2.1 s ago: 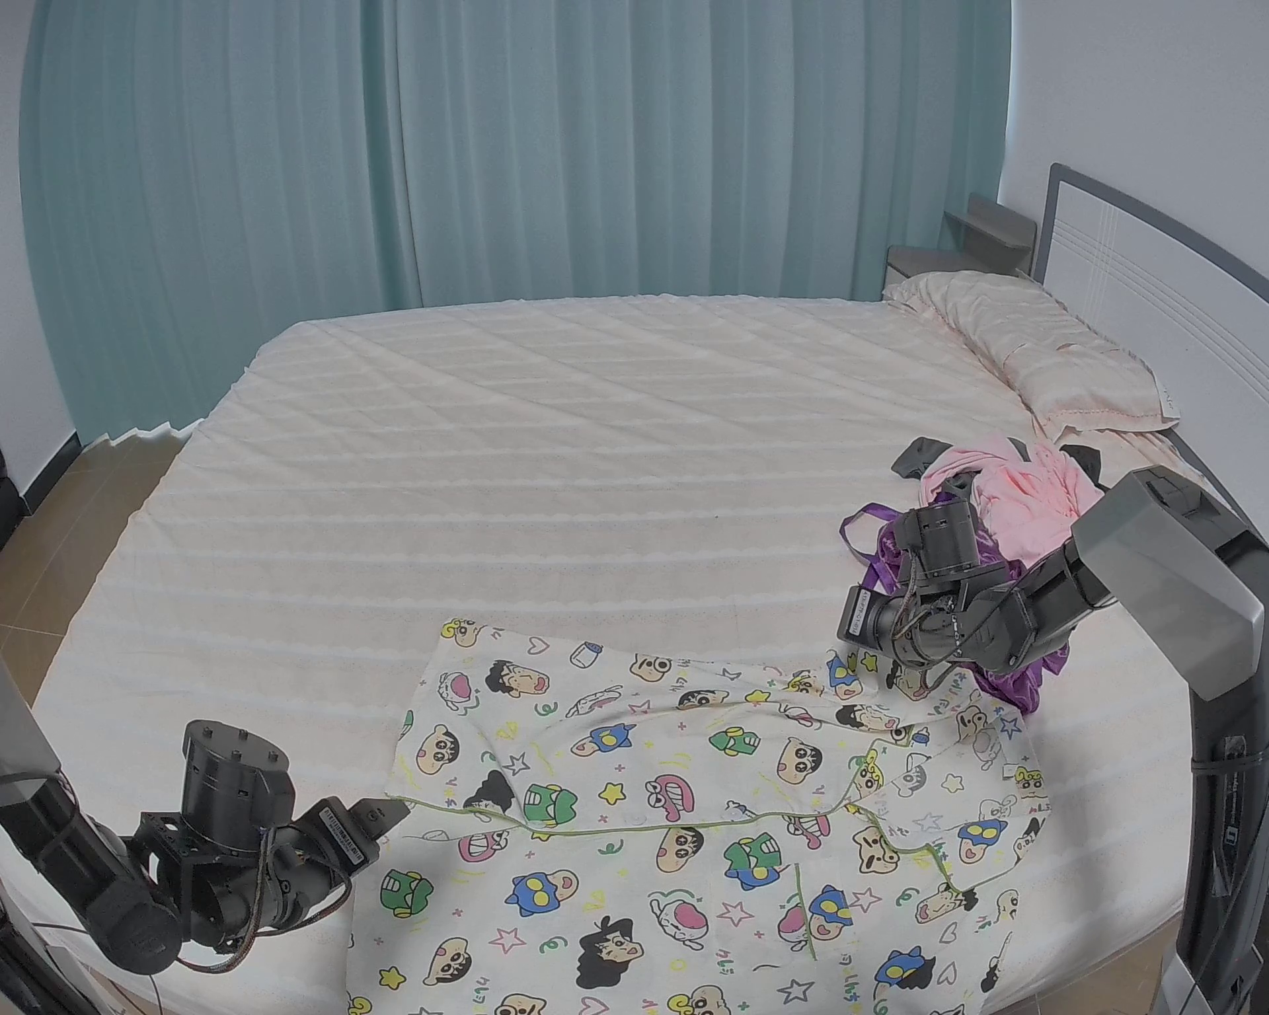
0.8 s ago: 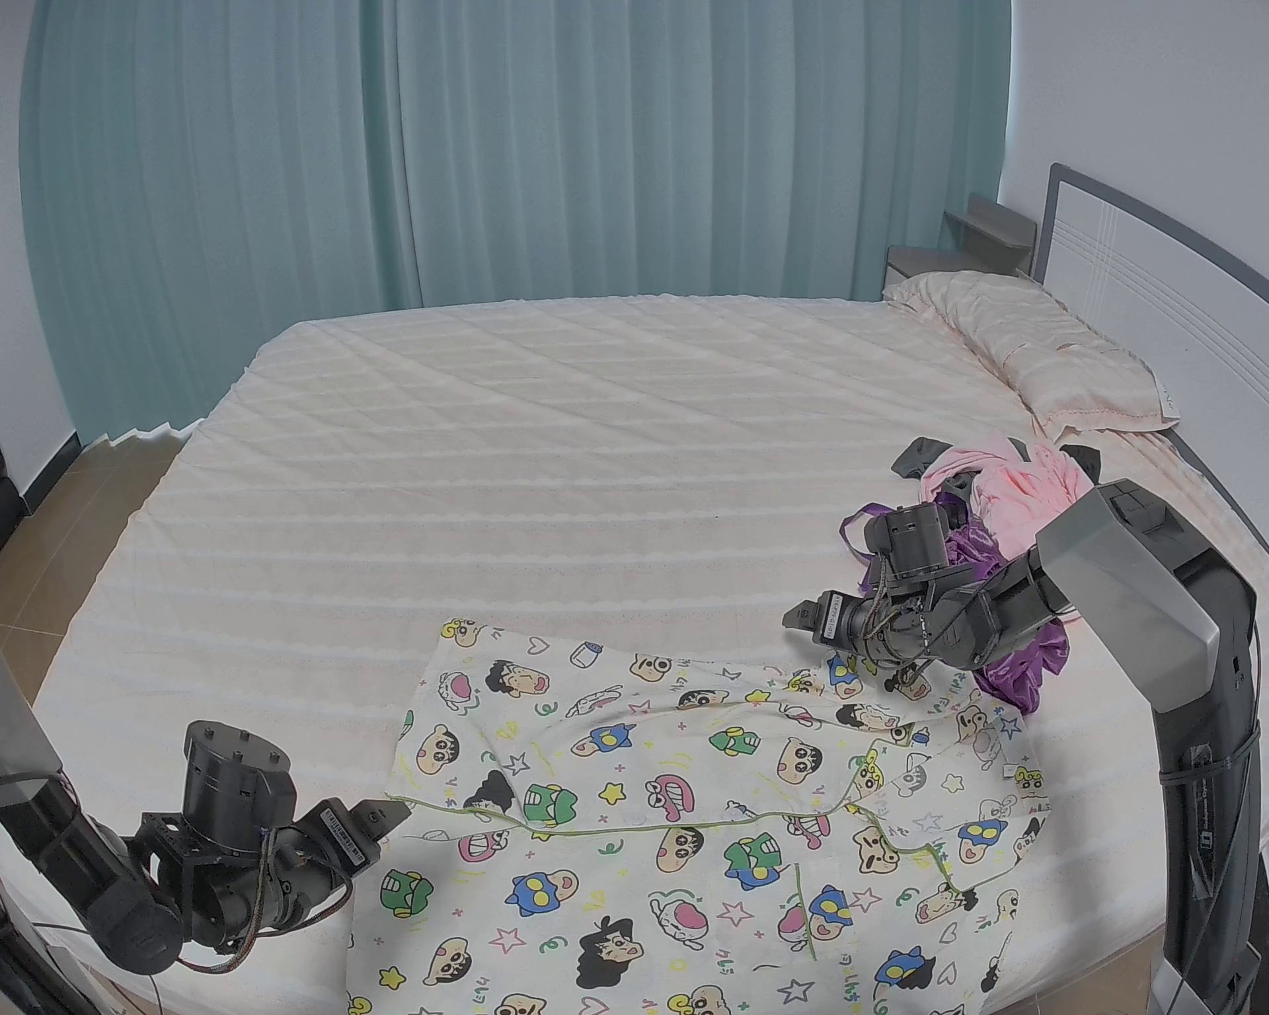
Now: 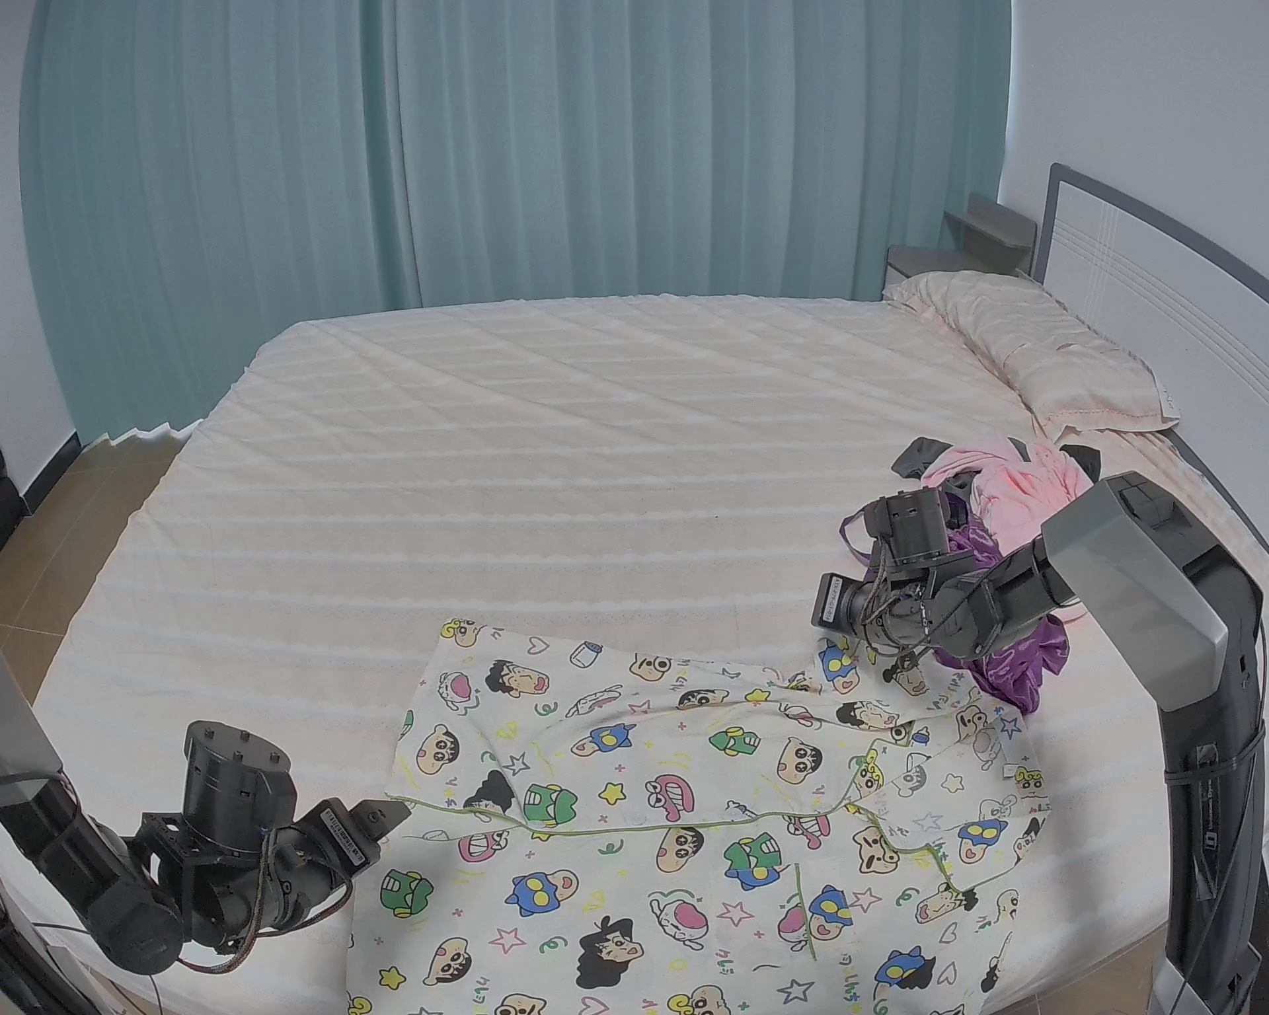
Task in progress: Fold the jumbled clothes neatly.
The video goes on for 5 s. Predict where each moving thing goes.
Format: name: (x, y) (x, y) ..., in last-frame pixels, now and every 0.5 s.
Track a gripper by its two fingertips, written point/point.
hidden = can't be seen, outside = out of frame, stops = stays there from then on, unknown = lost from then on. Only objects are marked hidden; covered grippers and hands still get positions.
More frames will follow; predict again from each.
robot's left gripper: (332, 866)/(403, 812) (331, 866)/(403, 812) (332, 866)/(403, 812) (332, 866)/(403, 813) (328, 856)/(398, 800) (338, 724)/(402, 659) (396, 646)/(454, 588) (413, 653)/(469, 603) (432, 667)/(485, 622) (446, 646)/(450, 643) (404, 624)/(408, 620)
robot's right gripper: (826, 613)/(831, 614) (829, 535)/(833, 536) (806, 505)/(809, 507) (788, 497)/(798, 501) (771, 518)/(845, 542) (843, 583)/(916, 609) (907, 624)/(971, 665) (927, 645)/(984, 690) stops

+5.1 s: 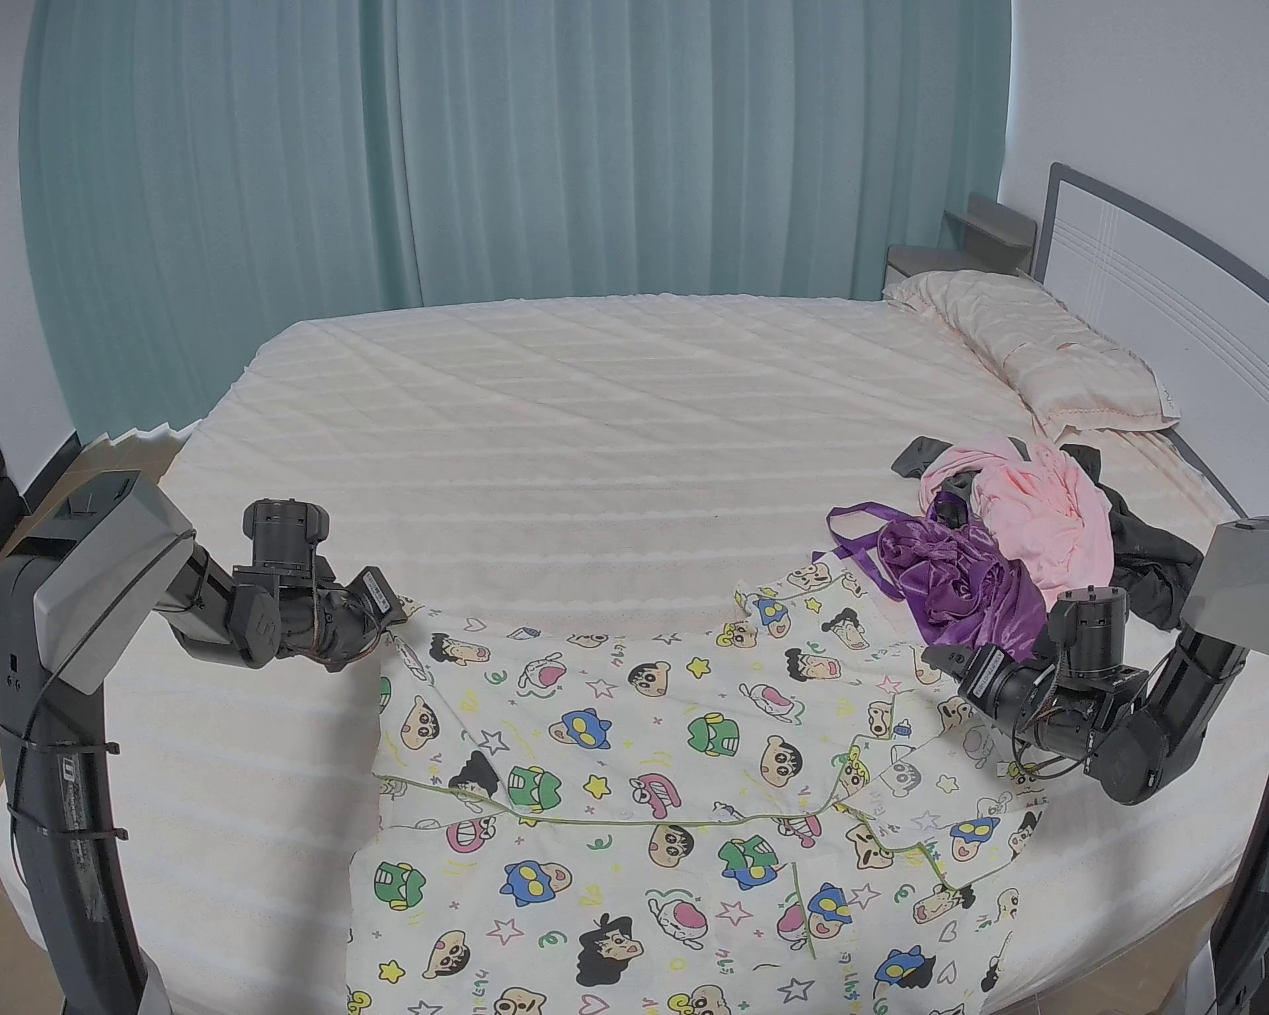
white cartoon-print pajama shirt: (692, 827) (688, 829) (690, 829) (690, 825) (695, 760) (699, 730) (700, 726) stops
robot's left gripper: (397, 621)/(401, 618) (391, 625)/(398, 619) (334, 657)/(386, 600) (321, 771)/(374, 702) (328, 856)/(386, 790) (328, 918)/(402, 877) (340, 920)/(419, 889) (368, 911)/(449, 879) (374, 923)/(444, 893) (394, 897)/(399, 894) (362, 833)/(365, 830)
robot's right gripper: (928, 654)/(983, 700) (926, 654)/(981, 700) (932, 655)/(987, 701) (958, 708)/(1013, 754) (957, 753)/(1010, 800) (961, 755)/(1014, 803) (964, 740)/(1016, 788) (961, 748)/(1014, 794) (963, 748)/(1017, 794) (959, 760)/(1014, 805) (940, 760)/(1000, 797)

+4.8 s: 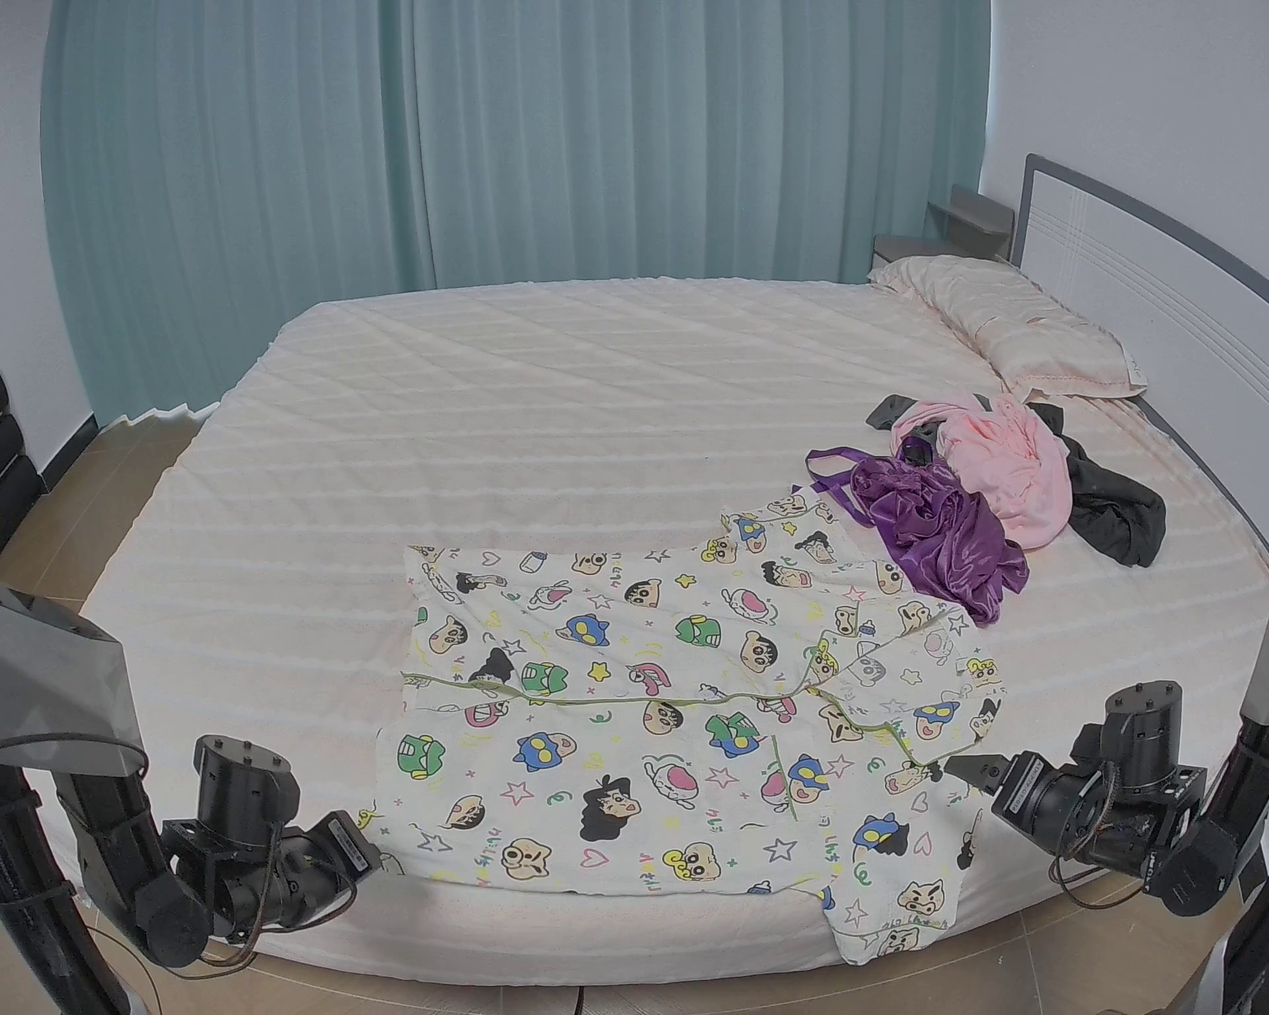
white cartoon-print pajama shirt: (702, 720) (704, 714) (704, 705) (704, 697) (704, 695) (706, 704) (706, 706) (704, 689) stops
robot's left gripper: (372, 857)/(377, 854) (362, 822)/(365, 818) (362, 817)/(365, 814) stops
robot's right gripper: (952, 763)/(1008, 806) (926, 764)/(989, 789) (929, 761)/(964, 774) (955, 734)/(959, 736) (946, 666)/(950, 667) (917, 683)/(978, 706) (929, 699)/(963, 712) (952, 640)/(956, 642) (920, 648)/(978, 674) (978, 676)/(1033, 707) (958, 775)/(1015, 787)

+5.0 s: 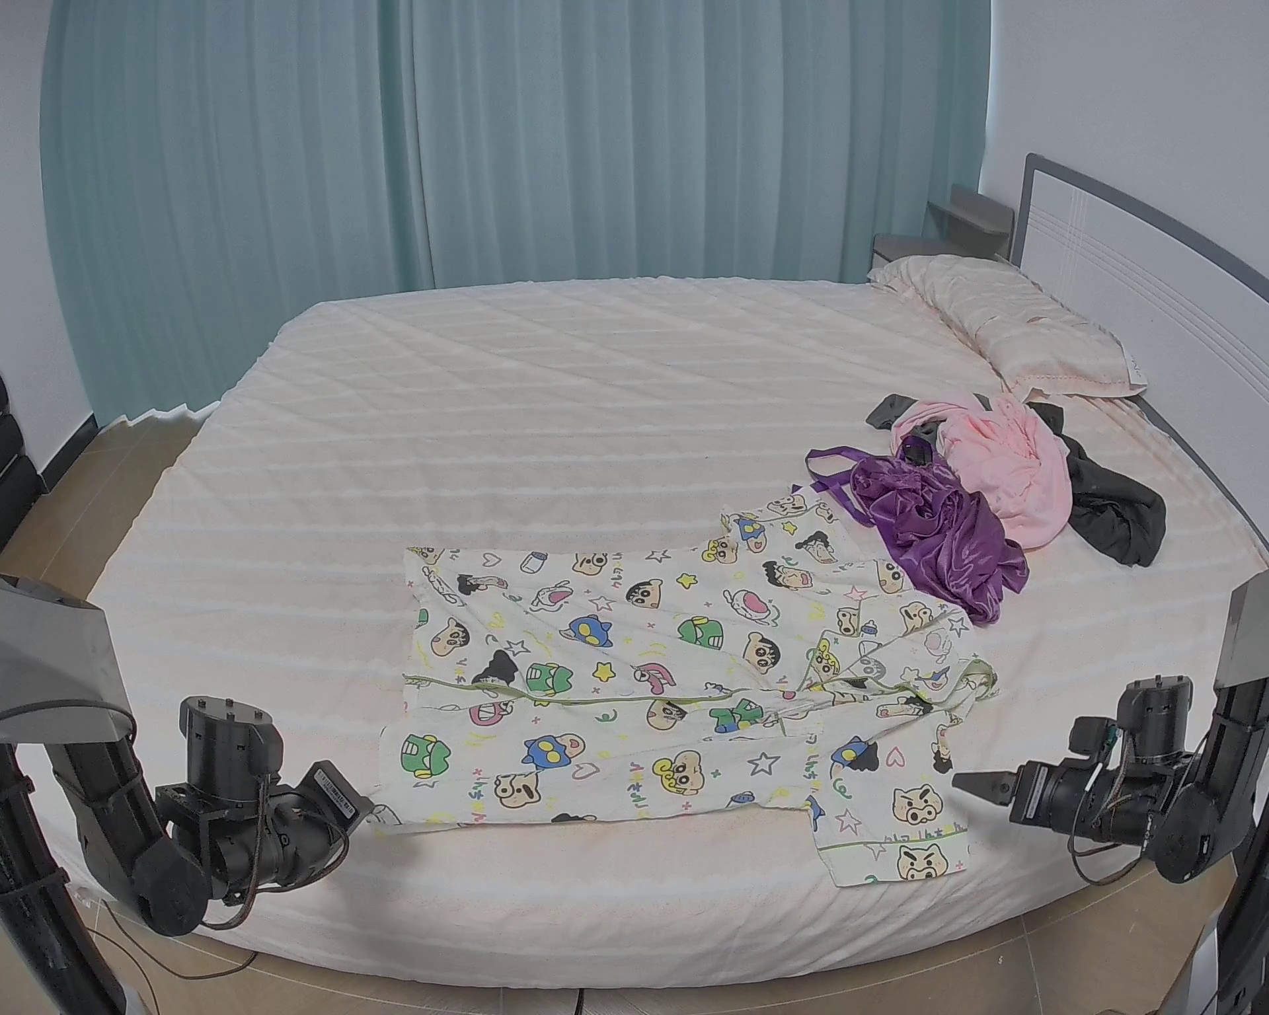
white cartoon-print pajama shirt: (704, 686) (704, 686) (704, 686) (705, 690) (708, 703) (702, 725) (697, 744) (694, 754) (699, 732) (703, 707) (698, 693)
robot's left gripper: (366, 809)/(369, 805) (369, 812)/(372, 808) (369, 812)/(372, 808) (368, 813)/(371, 809) (353, 807)/(356, 804) (349, 870)/(353, 867) (342, 921)/(348, 920) (336, 947)/(342, 946) (343, 869)/(349, 867) (362, 791)/(367, 789) (385, 732)/(389, 728)
robot's right gripper: (958, 775)/(1015, 787) (921, 829)/(982, 831) (910, 849)/(965, 848) (944, 853)/(947, 853) (971, 869)/(975, 869) (1009, 902)/(1012, 902) (1031, 920)/(1035, 919) (1041, 926)/(1045, 925) (1046, 856)/(1050, 855) (1024, 743)/(1028, 744) (985, 684)/(989, 686)

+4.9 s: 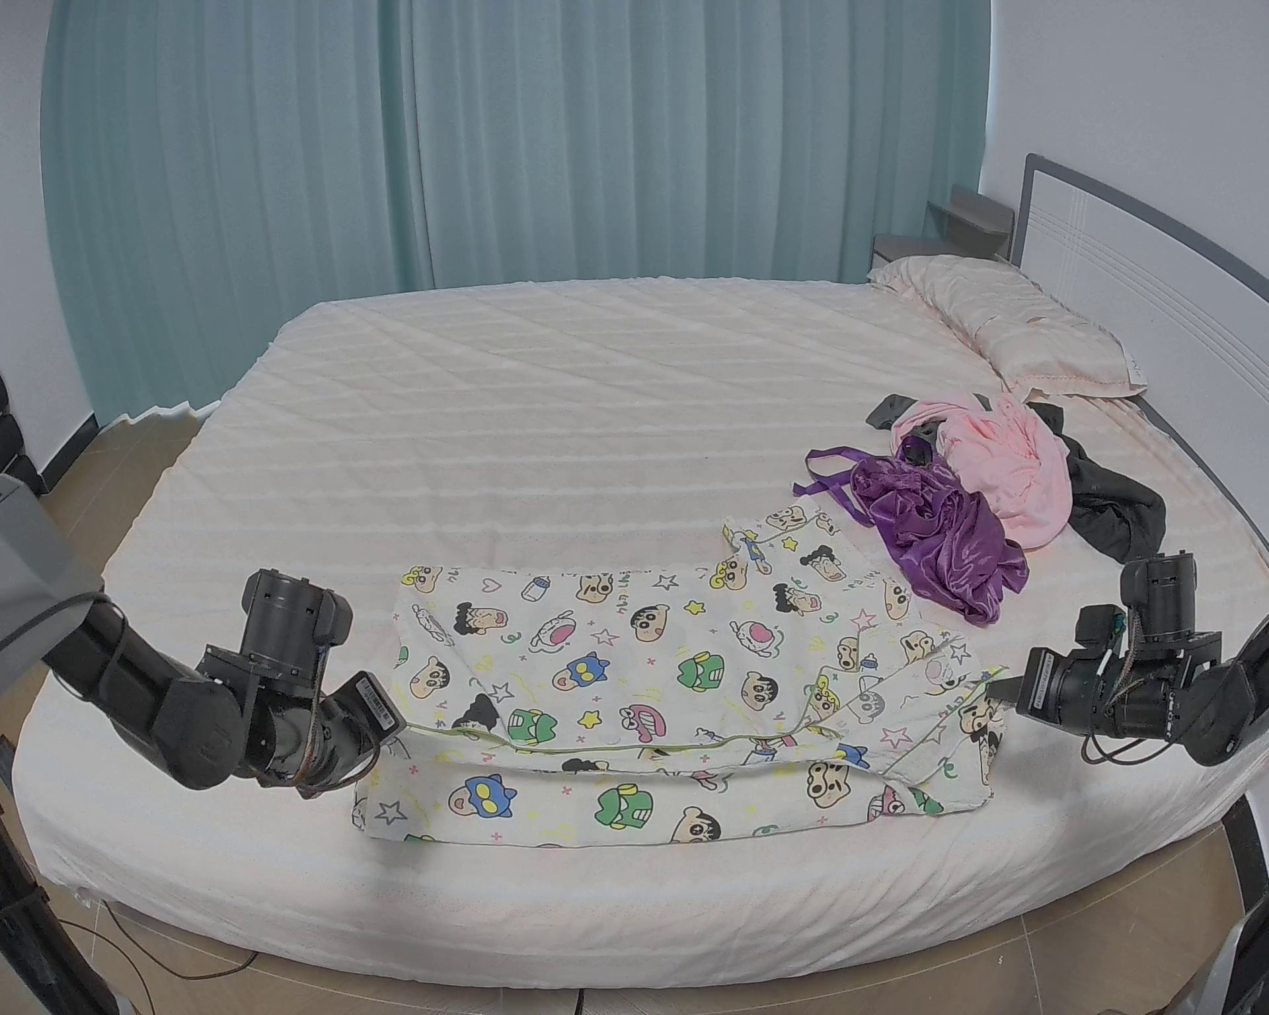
robot's left gripper: (378, 741)/(383, 737) (393, 717)/(397, 713) (405, 709)/(408, 705) (396, 717)/(425, 687) (347, 746)/(401, 676) (341, 771)/(391, 693) (341, 769)/(391, 691) (335, 764)/(384, 685) (344, 771)/(393, 692) (348, 780)/(397, 702) (350, 782)/(399, 704)
robot's right gripper: (992, 689)/(995, 690) (965, 658)/(969, 660) (938, 639)/(942, 641) (917, 645)/(945, 665) (933, 608)/(982, 669) (895, 624)/(948, 685) (885, 630)/(932, 682) (916, 655)/(919, 658) (939, 664)/(943, 668) (954, 670)/(958, 673) (955, 717)/(959, 720)

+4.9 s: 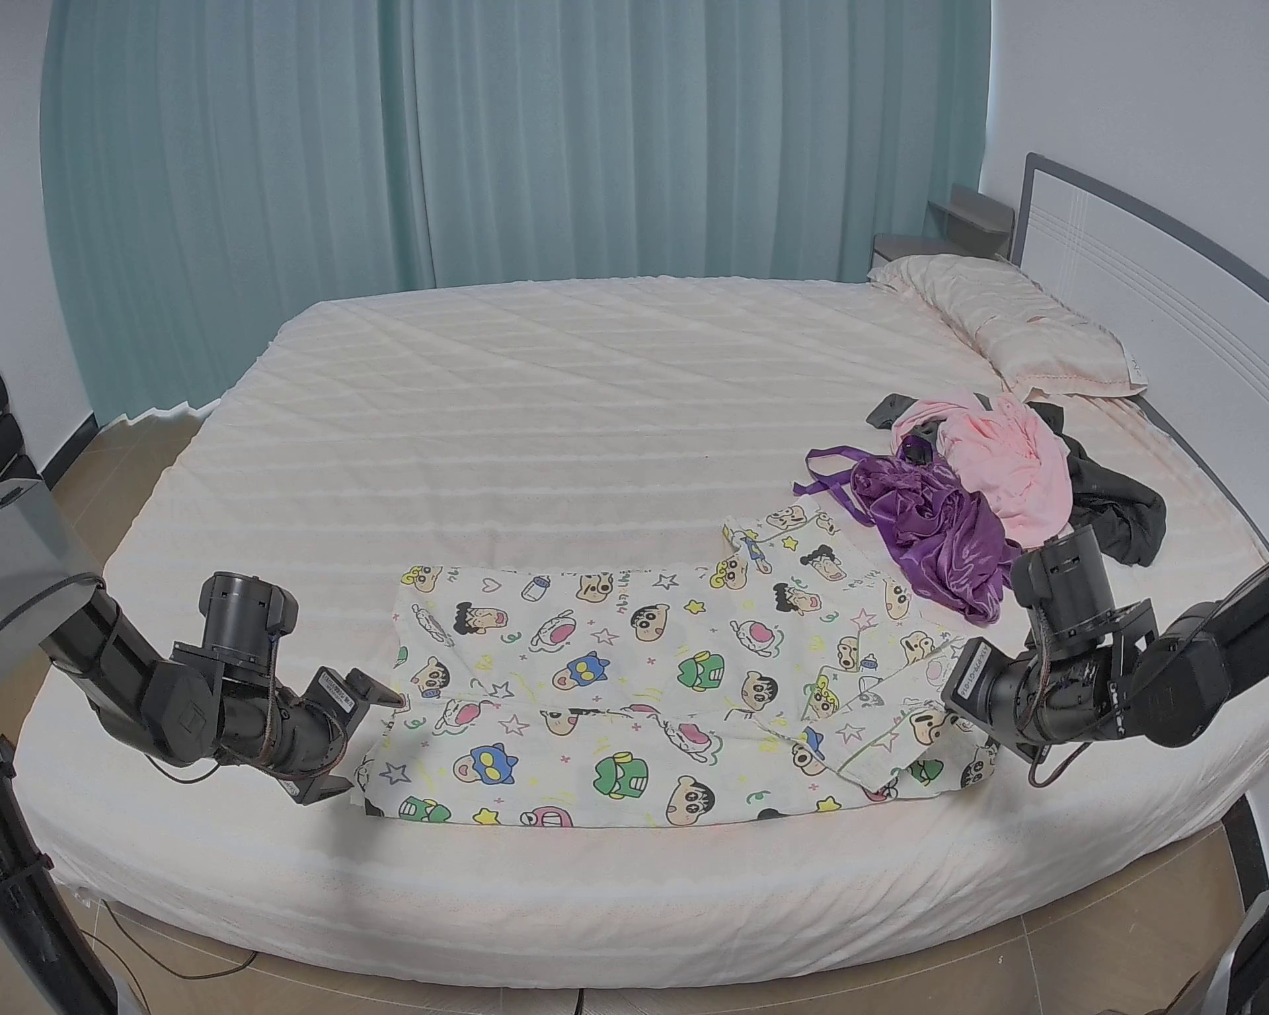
robot's left gripper: (349, 782)/(399, 704) (350, 782)/(399, 704) (350, 782)/(400, 705) (350, 781)/(400, 704) (350, 781)/(400, 704) (350, 783)/(401, 707) (341, 776)/(410, 730) (348, 768)/(423, 752) (375, 774)/(380, 773) (364, 812)/(368, 812) (344, 824)/(380, 820)
robot's right gripper: (951, 703)/(956, 706) (922, 753)/(991, 787) (831, 715)/(913, 760) (706, 709)/(792, 748) (697, 678)/(778, 721) (699, 675)/(782, 717) (775, 701)/(865, 732) (818, 705)/(905, 733) (829, 707)/(915, 736) (843, 709)/(926, 738) (849, 709)/(932, 740)

